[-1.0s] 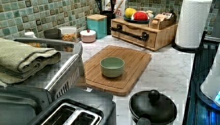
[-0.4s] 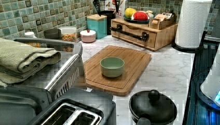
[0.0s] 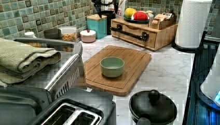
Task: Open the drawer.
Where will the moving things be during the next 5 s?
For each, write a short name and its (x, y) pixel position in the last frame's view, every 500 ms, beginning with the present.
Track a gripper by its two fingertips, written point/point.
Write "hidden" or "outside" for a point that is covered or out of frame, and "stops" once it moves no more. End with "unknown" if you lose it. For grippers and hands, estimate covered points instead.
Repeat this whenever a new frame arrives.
black robot gripper: (101, 18)/(116, 13) (106, 25)/(119, 21) (108, 30)/(119, 26) (113, 27)/(124, 22) (115, 27)/(126, 22) (116, 28)/(126, 23) (115, 28)/(126, 23) (113, 28)/(123, 23) (115, 33)/(125, 27) (118, 39)/(129, 33) (120, 44)/(131, 38)

